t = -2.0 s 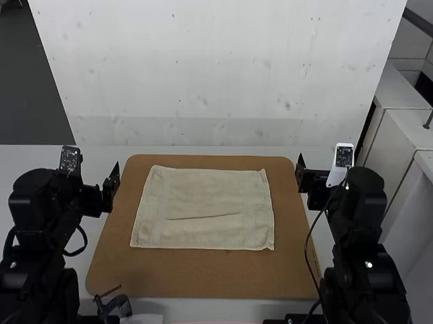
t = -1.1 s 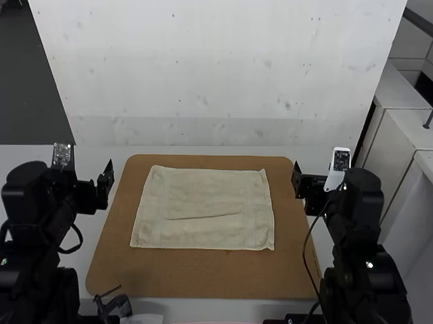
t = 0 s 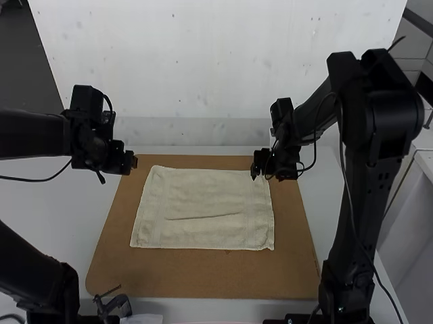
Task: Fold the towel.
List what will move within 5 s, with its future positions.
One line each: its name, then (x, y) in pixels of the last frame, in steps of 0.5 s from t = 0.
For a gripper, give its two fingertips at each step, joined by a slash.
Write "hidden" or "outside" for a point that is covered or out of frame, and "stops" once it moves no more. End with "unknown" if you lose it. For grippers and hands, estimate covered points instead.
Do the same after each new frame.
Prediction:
beige towel: (204, 209) (204, 209) (206, 208) (206, 208) (206, 208) (207, 194) (209, 170) (209, 168) (210, 181) (210, 192) (210, 193)
left gripper: (136, 164)/(103, 159) (135, 167)/(103, 163) (143, 176)/(114, 171) (156, 173)/(130, 169) (160, 172)/(148, 169) (157, 157)/(153, 155) (153, 131)/(149, 130) (151, 137)/(147, 137) (150, 166)/(146, 165) (149, 186)/(142, 185) (148, 173)/(131, 172)
right gripper: (253, 180)/(279, 181) (252, 180)/(276, 183) (265, 178)/(269, 178) (265, 178)/(269, 178) (265, 178)/(269, 178) (264, 161)/(268, 161) (262, 133)/(266, 134) (262, 136)/(267, 136) (265, 159)/(269, 159) (266, 177)/(273, 177) (264, 176)/(280, 178)

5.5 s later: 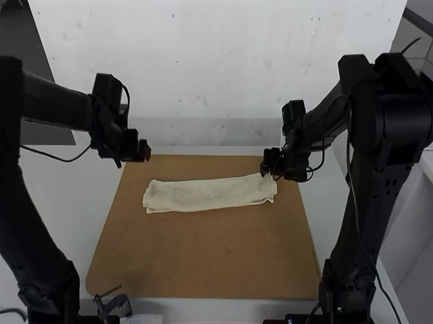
beige towel: (210, 194) (222, 193) (234, 192) (250, 190) (263, 187) (247, 187) (239, 187) stops
left gripper: (148, 160)/(119, 159) (146, 154)/(117, 153) (145, 148)/(114, 147) (143, 144)/(112, 142) (143, 147)/(111, 145) (141, 152)/(109, 150) stops
right gripper: (262, 176)/(287, 179) (275, 178)/(292, 180) (288, 181)/(298, 181) (305, 180)/(309, 180) (302, 173)/(306, 173) (250, 170)/(254, 170) (223, 172)/(231, 171) (220, 166)/(229, 166) (227, 163)/(232, 164) (225, 179)/(229, 179) (214, 182)/(218, 182)

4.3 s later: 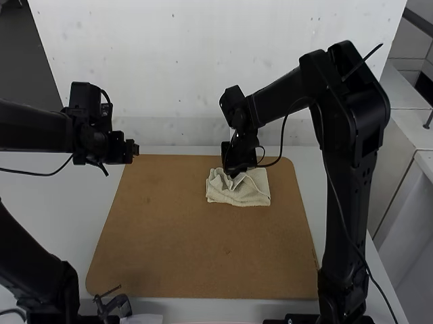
left gripper: (138, 153)/(106, 151) (138, 151)/(106, 149) (139, 151)/(106, 148) (139, 150)/(106, 148) (139, 149)/(106, 147) (138, 146)/(105, 144) (136, 141)/(101, 139) (132, 131)/(95, 127) (122, 118)/(83, 116) (107, 111)/(64, 111) (95, 113)/(50, 114)
right gripper: (230, 178)/(234, 178) (218, 181)/(222, 181) (211, 182)/(215, 181) (205, 181)/(214, 180) (206, 164)/(226, 164) (247, 128)/(277, 131) (286, 120)/(319, 126) (304, 120)/(340, 130) (309, 125)/(345, 135) (308, 129)/(344, 139) (306, 131)/(342, 140)

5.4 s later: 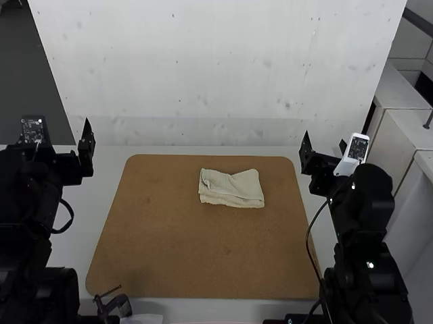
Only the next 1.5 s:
left gripper: (87, 117)/(41, 119) (106, 144)/(65, 143) (109, 148)/(69, 146) (110, 148)/(69, 146)
right gripper: (306, 130)/(342, 139) (304, 138)/(339, 145) stops

